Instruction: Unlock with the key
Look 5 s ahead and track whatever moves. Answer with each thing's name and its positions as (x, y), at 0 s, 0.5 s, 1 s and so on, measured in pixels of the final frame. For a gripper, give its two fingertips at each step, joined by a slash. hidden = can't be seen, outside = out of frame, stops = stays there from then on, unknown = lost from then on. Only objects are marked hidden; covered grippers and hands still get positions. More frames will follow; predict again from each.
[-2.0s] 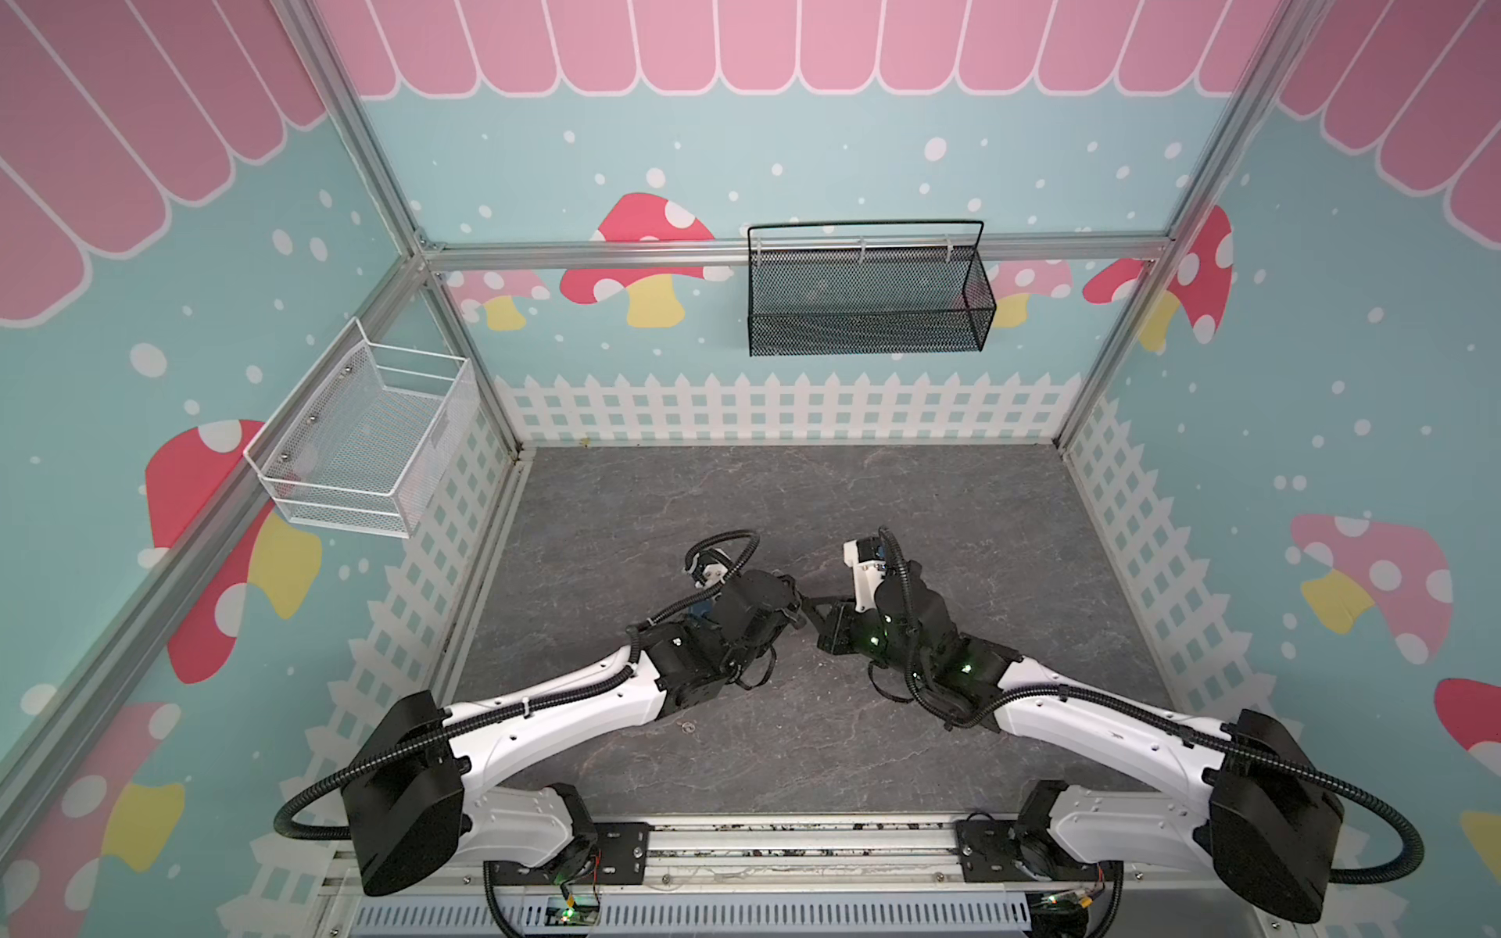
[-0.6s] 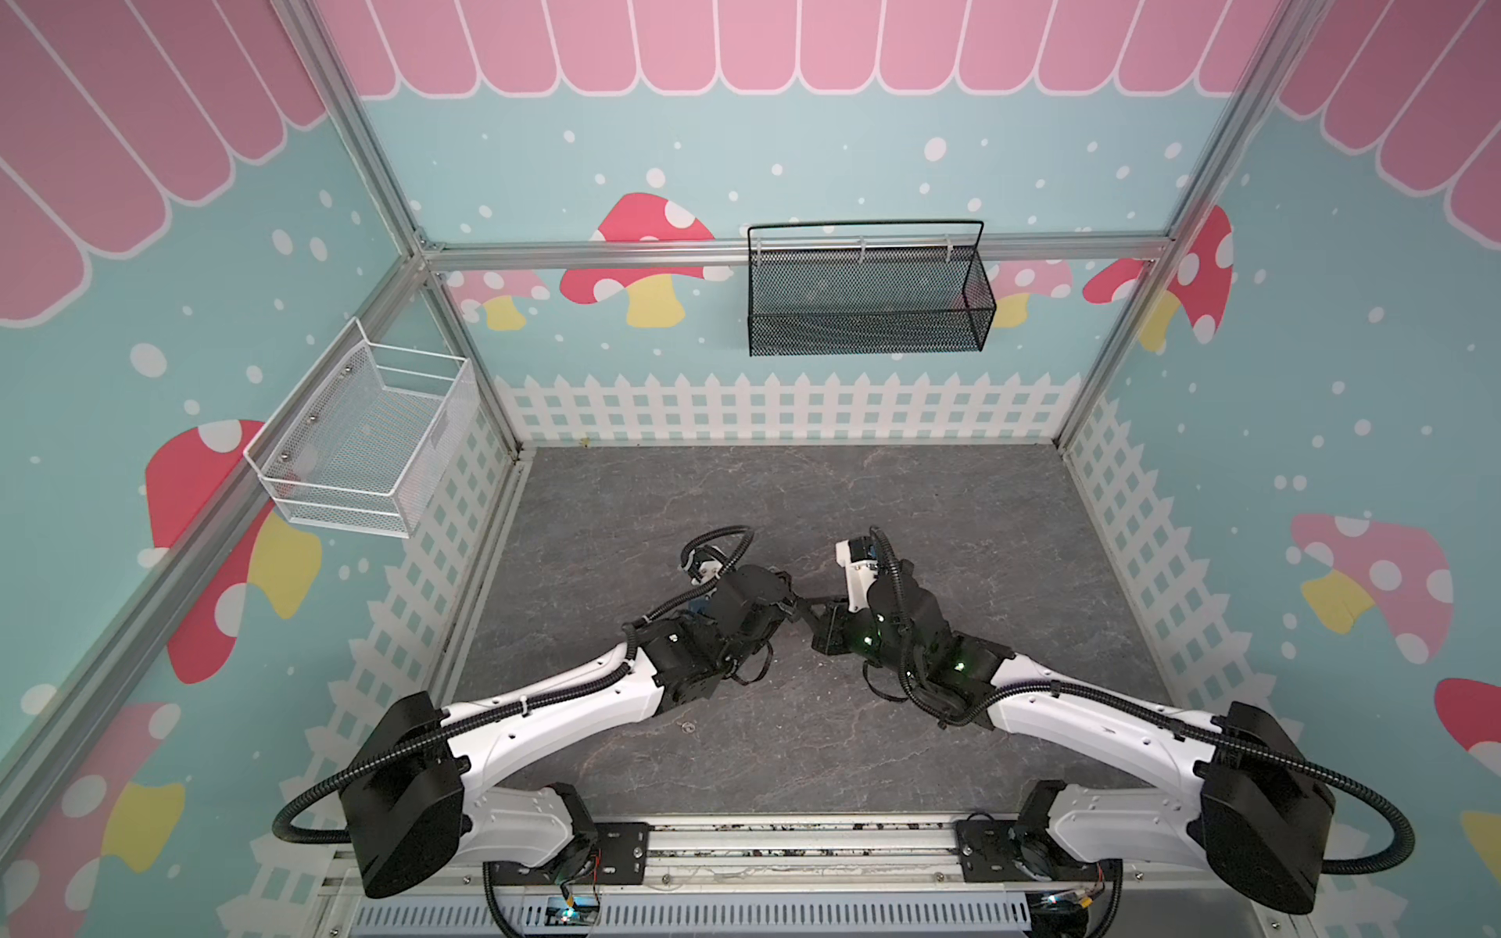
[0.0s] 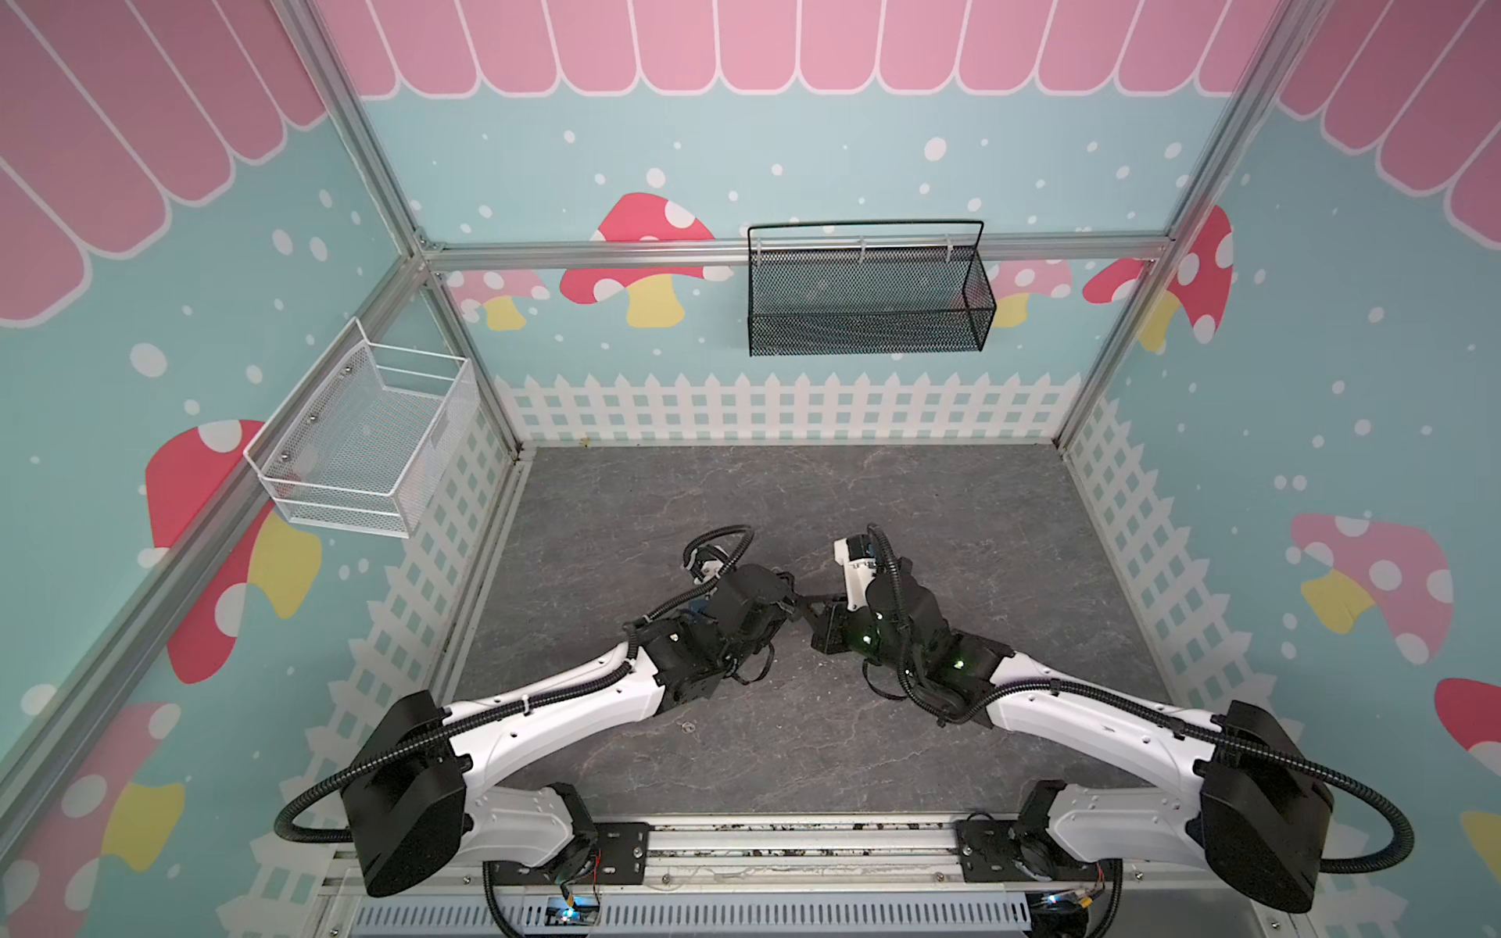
robot's right gripper: (799, 602)/(800, 602) (799, 590)/(801, 590) (792, 591)/(793, 592) (792, 593)/(793, 593) (813, 581)/(833, 577) (791, 562)/(819, 548) (786, 558)/(814, 540) (784, 547)/(814, 528) (793, 554)/(824, 534) (822, 557)/(853, 541) (864, 577)/(896, 572)

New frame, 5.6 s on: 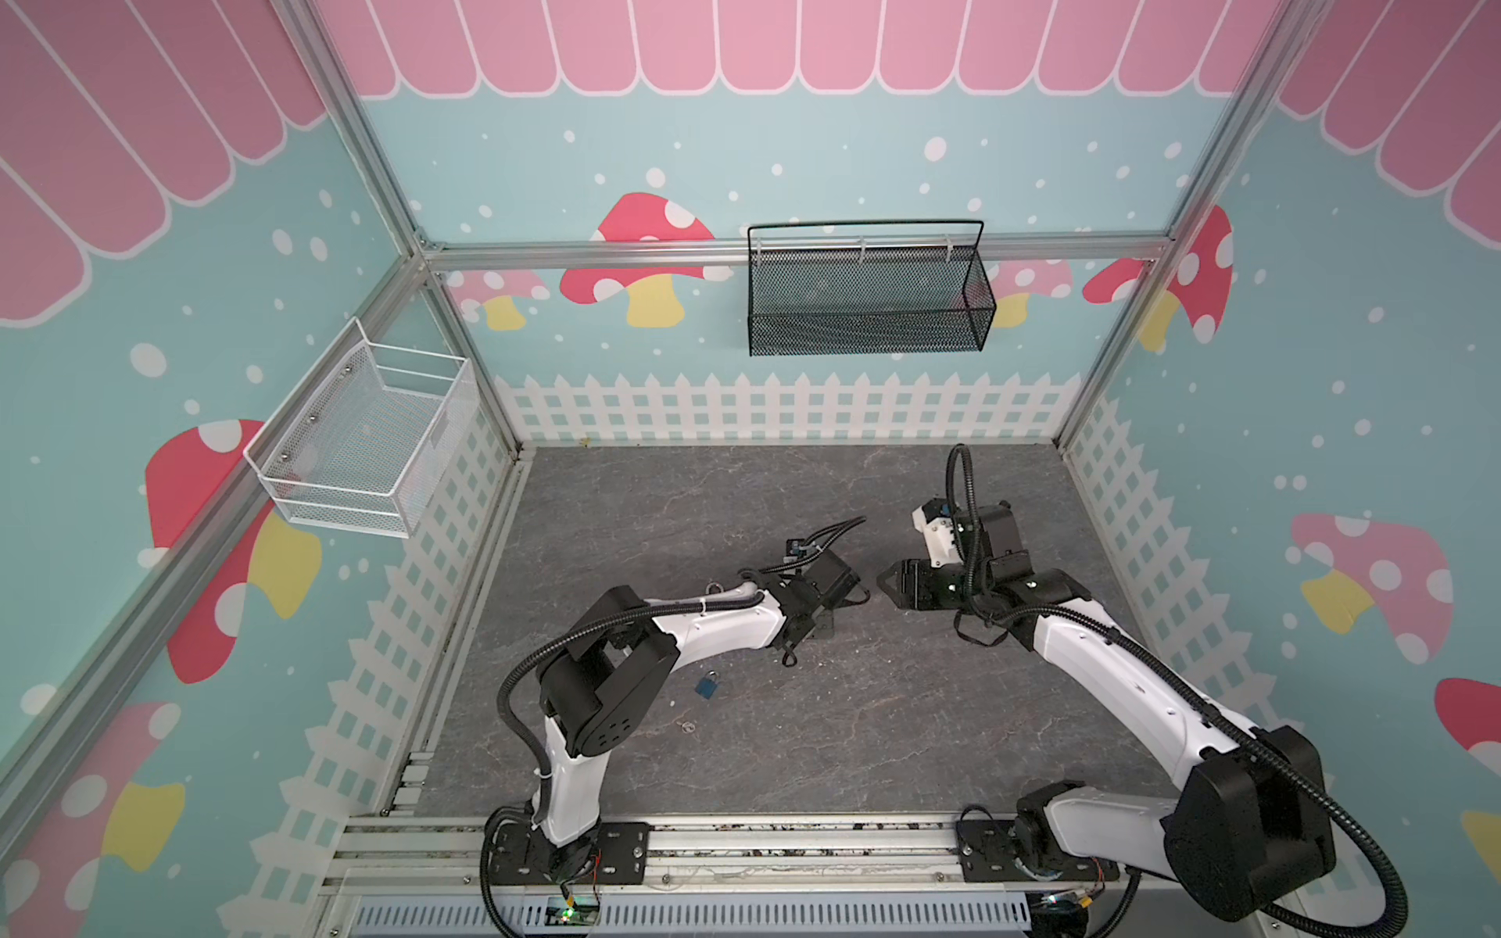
robot's left gripper: (799, 613)/(808, 613) (798, 624)/(807, 624) (792, 626)/(812, 625) (755, 603)/(778, 598) (660, 610)/(683, 598) (614, 635)/(635, 619) (609, 649)/(628, 632) stops
robot's right gripper: (879, 581)/(909, 581) (879, 580)/(909, 580) (879, 580)/(907, 580) (838, 594)/(866, 588) (753, 675)/(780, 659) (698, 715)/(720, 695) (683, 724)/(695, 706) (680, 726)/(688, 711) (684, 728)/(689, 718) stops

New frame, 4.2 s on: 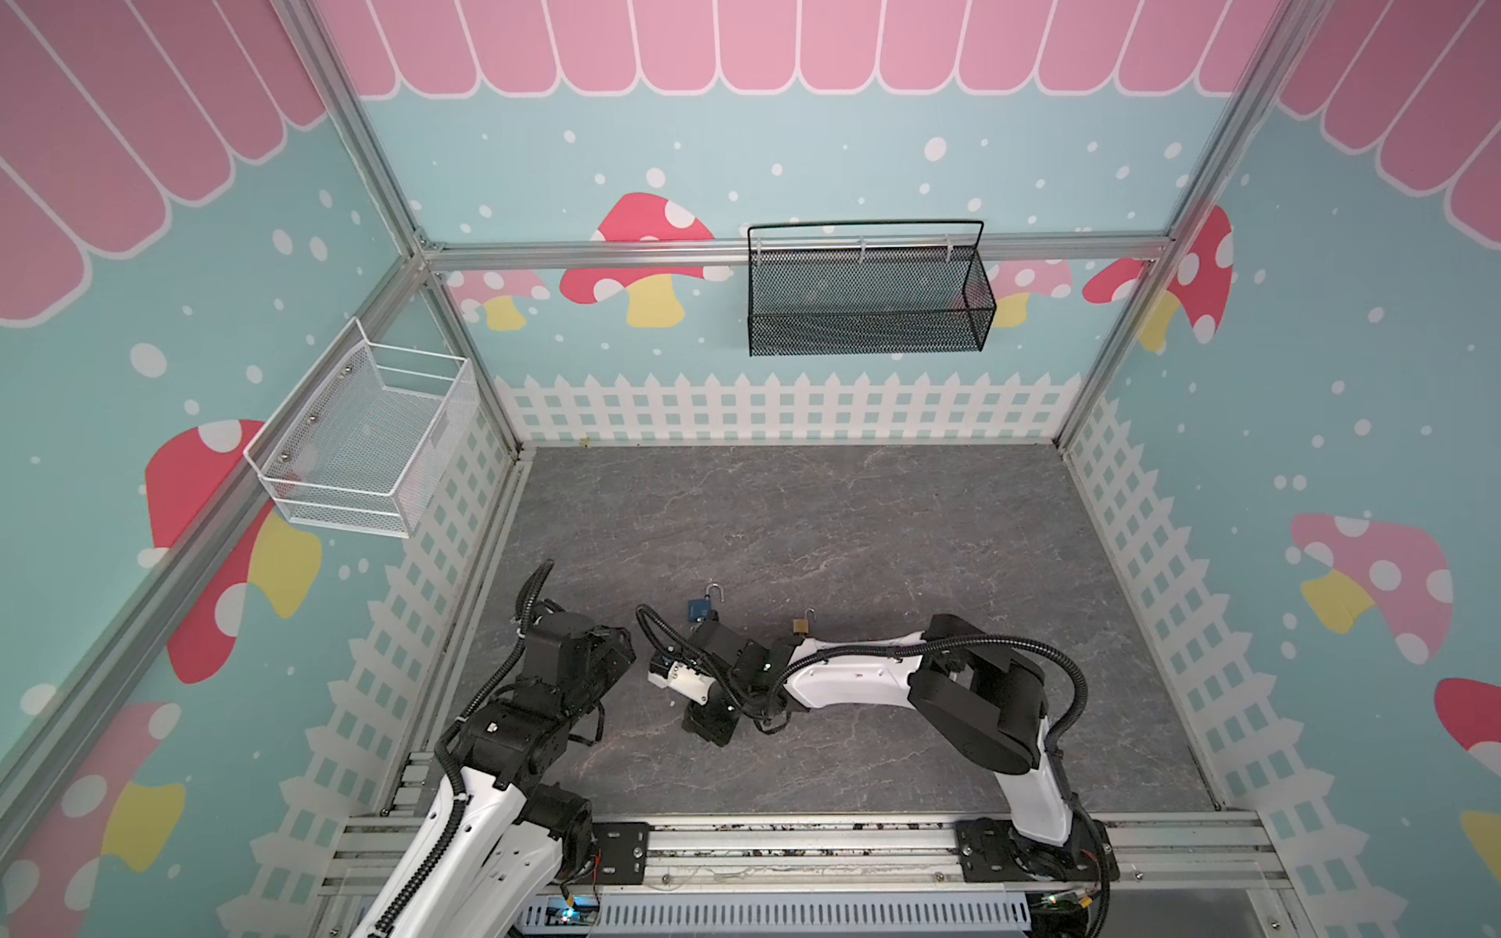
small silver key: (687, 725) (687, 725) (691, 720) (719, 672) (743, 635) (755, 620) (761, 613) stops
robot's left gripper: (607, 652)/(625, 633) (608, 652)/(625, 633) (610, 652)/(627, 633) (644, 636)/(657, 620) (718, 603)/(729, 596) (751, 590)/(756, 588) stops
robot's right gripper: (686, 729)/(689, 721) (688, 725)/(690, 723) (691, 719)/(692, 717) (715, 666)/(716, 664) (741, 627)/(742, 626) (755, 609)/(755, 608) stops

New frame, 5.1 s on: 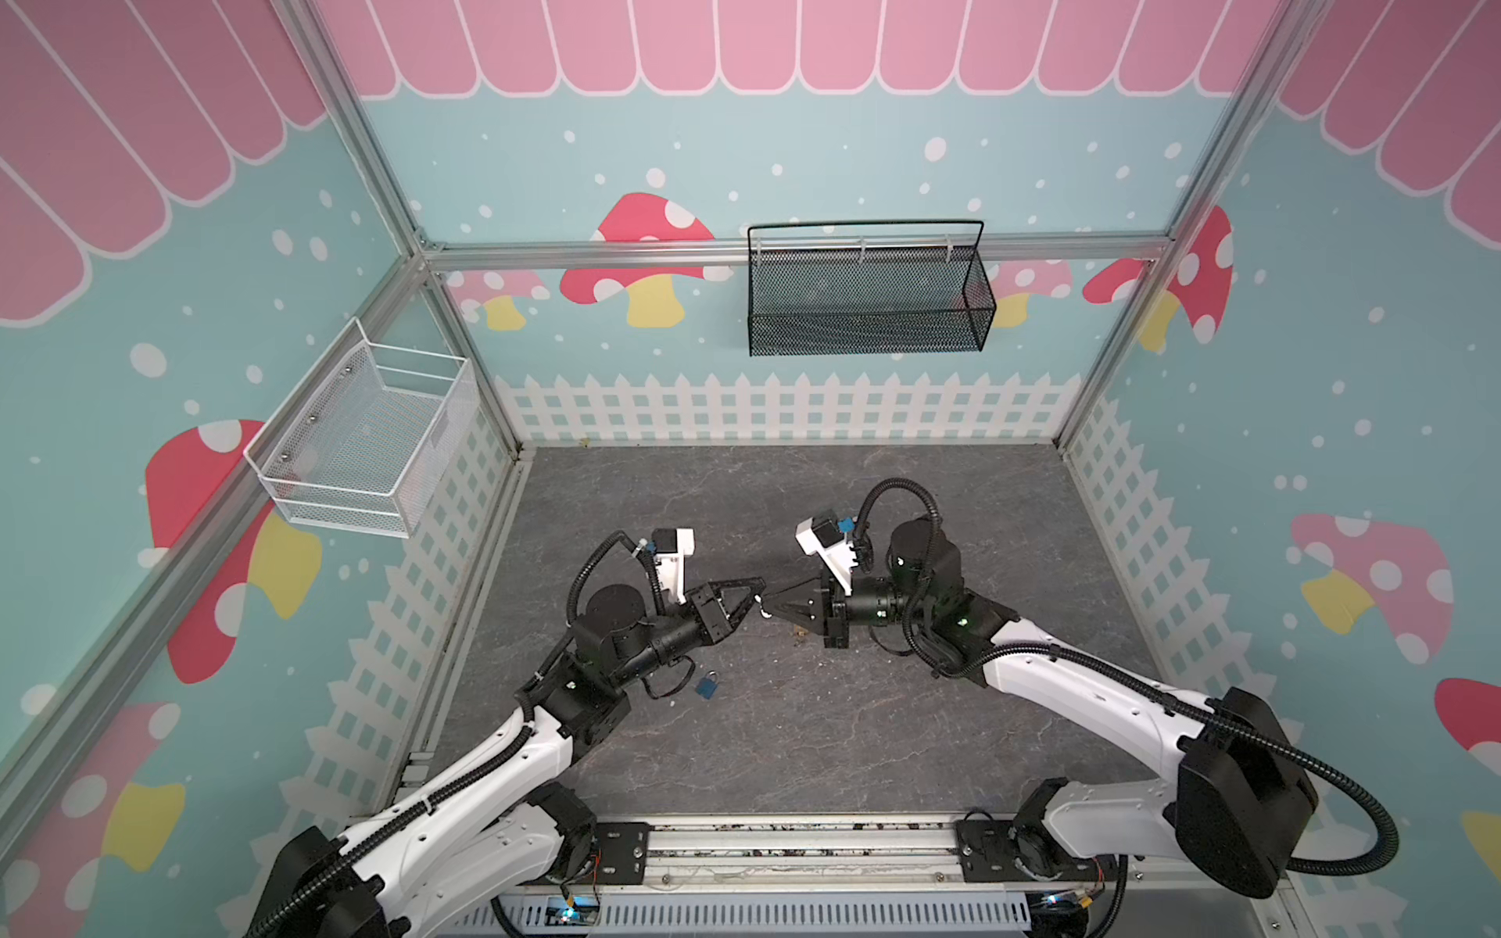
small silver key: (765, 610) (765, 610) (765, 609) (764, 606) (762, 600) (765, 596) (765, 596) (766, 583) stops
robot's left gripper: (760, 585)/(764, 584) (760, 583)/(764, 582) (757, 579)/(761, 578) (764, 584)/(767, 584) (765, 577)/(766, 577) (763, 574)/(764, 574) (760, 573)/(761, 572) (766, 557)/(766, 557) stops

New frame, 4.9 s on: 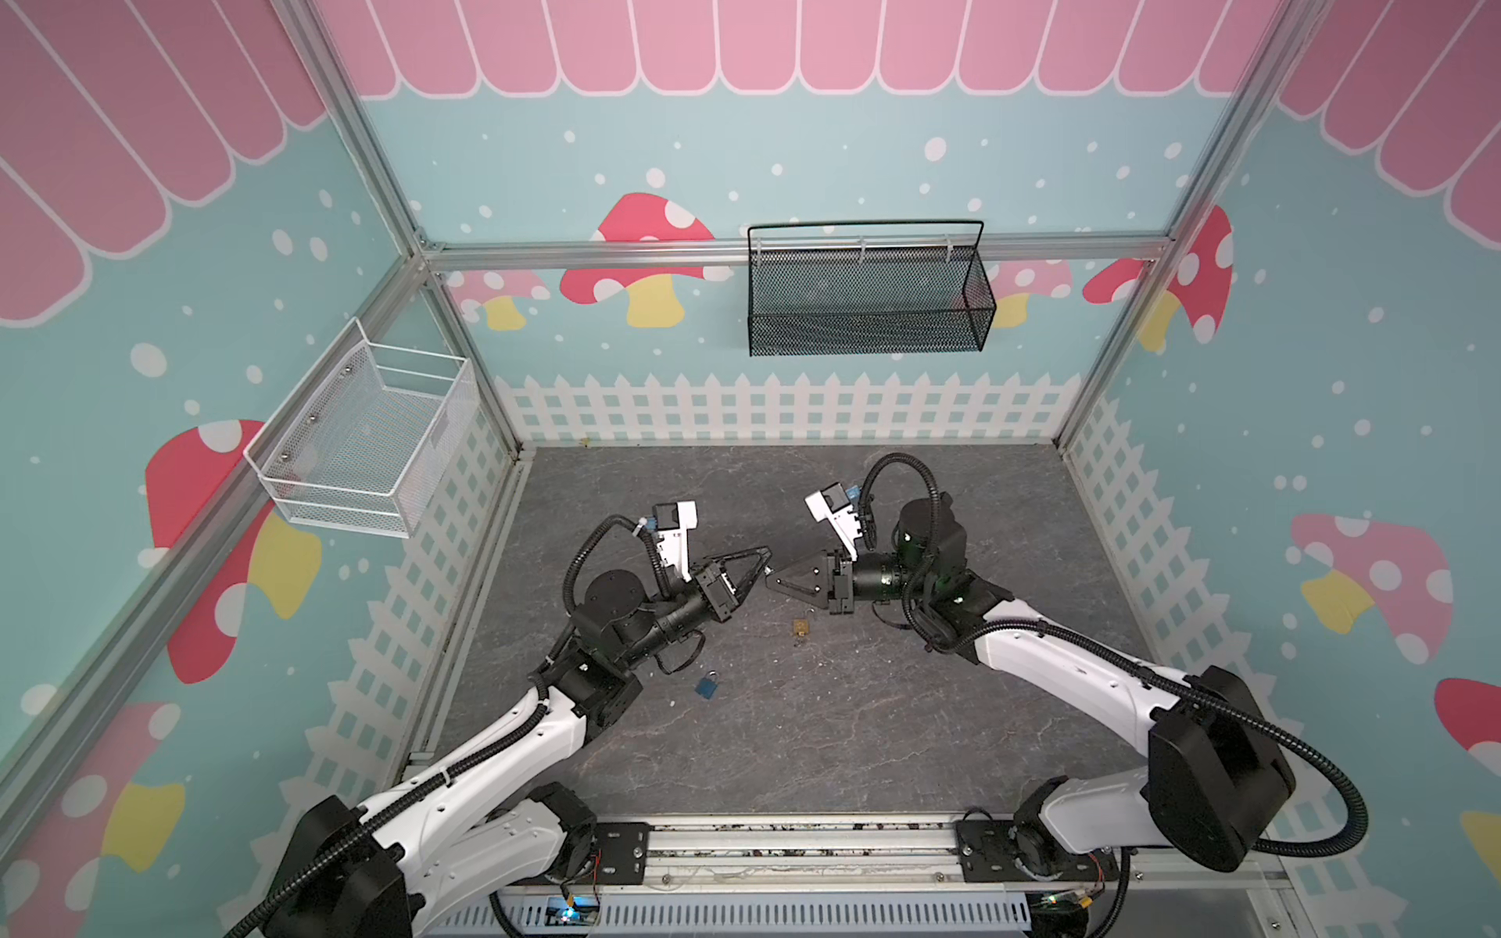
small blue padlock: (706, 685) (706, 685) (706, 685) hidden hidden hidden hidden hidden hidden (776, 621) hidden
small silver key: (772, 575) (776, 577) (799, 636) (803, 653) (801, 654) (800, 654) (800, 652) (802, 648) (810, 640) (821, 629) (801, 633)
robot's left gripper: (769, 552)/(769, 552) (739, 564)/(752, 562) (693, 652)/(722, 644) (687, 685)/(719, 680) (699, 685)/(730, 683) (705, 686)/(729, 684) (713, 685)/(728, 684) (714, 685)/(725, 685) (716, 674)/(727, 673) (756, 626)/(765, 621) (778, 609)/(786, 603)
robot's right gripper: (768, 579)/(768, 579) (779, 589)/(779, 588) (805, 651)/(806, 650) (805, 659)/(805, 659) (802, 667)/(803, 667) (802, 666)/(803, 666) (802, 665)/(803, 664) (802, 664)/(803, 663) (807, 649)/(808, 648) (825, 641)/(826, 641) (802, 660)/(803, 660)

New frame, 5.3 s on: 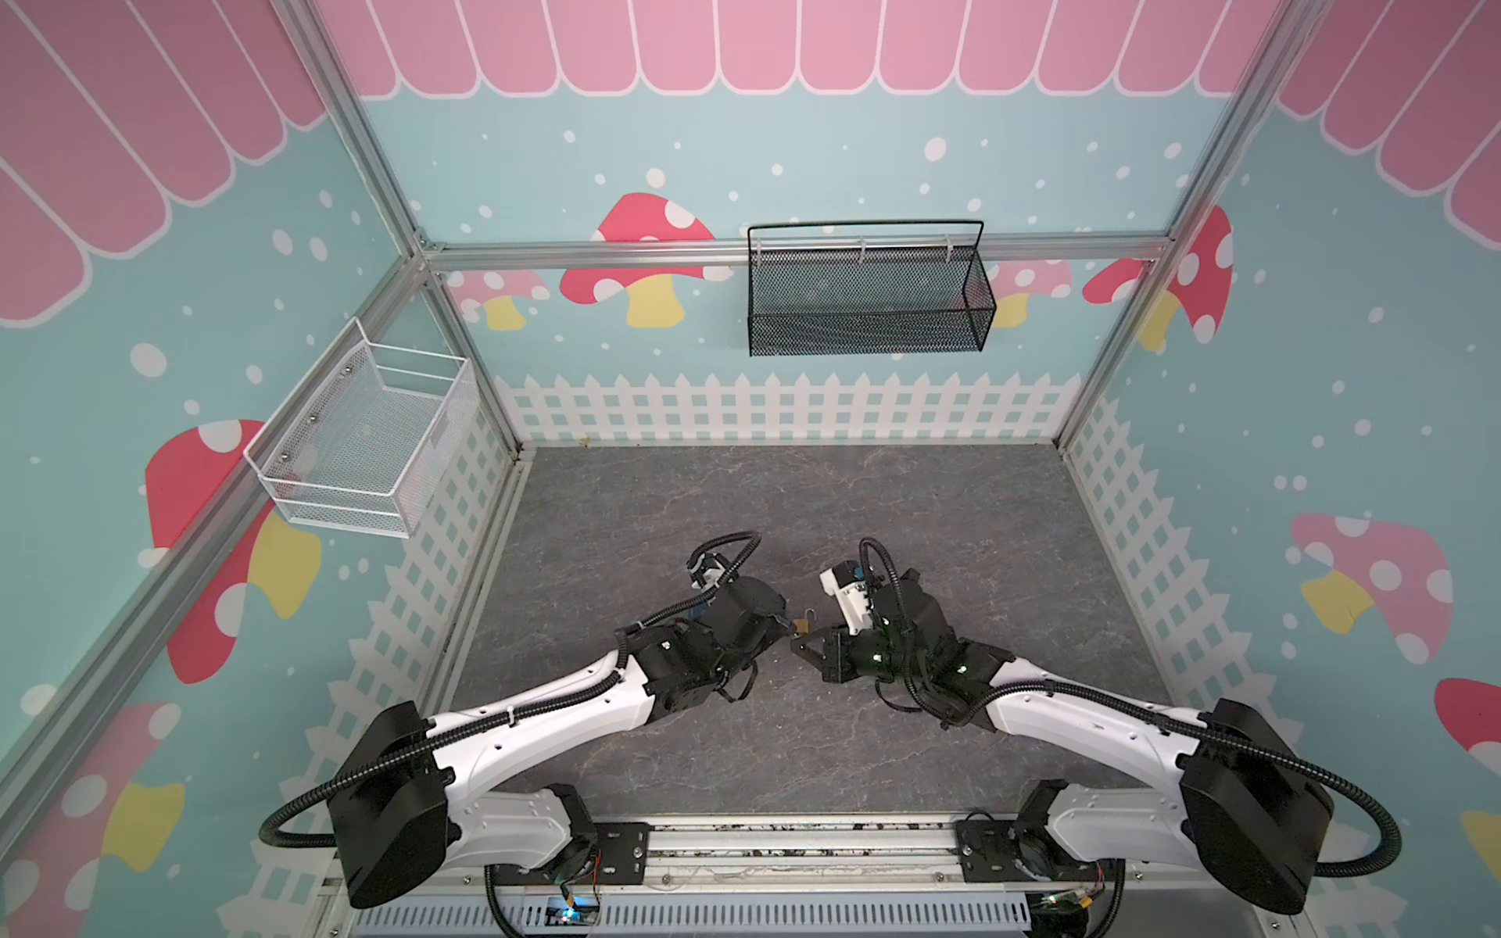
robot's left gripper: (772, 608)/(780, 601) (773, 608)/(781, 602) (773, 606)/(782, 600) (777, 595)/(786, 590) (777, 593)/(786, 587) (778, 592)/(788, 587) (775, 595)/(785, 590) (772, 587)/(782, 582) (775, 582)/(785, 577) (741, 598)/(749, 592) (726, 608)/(734, 600)
robot's right gripper: (793, 645)/(794, 645) (787, 637)/(789, 637) (788, 633)/(789, 632) (789, 622)/(791, 622) (788, 619)/(790, 619) (790, 616)/(791, 616) (790, 619)/(791, 619) (785, 609)/(786, 610) (788, 605)/(789, 605) (767, 617)/(768, 618) (745, 643)/(746, 643)

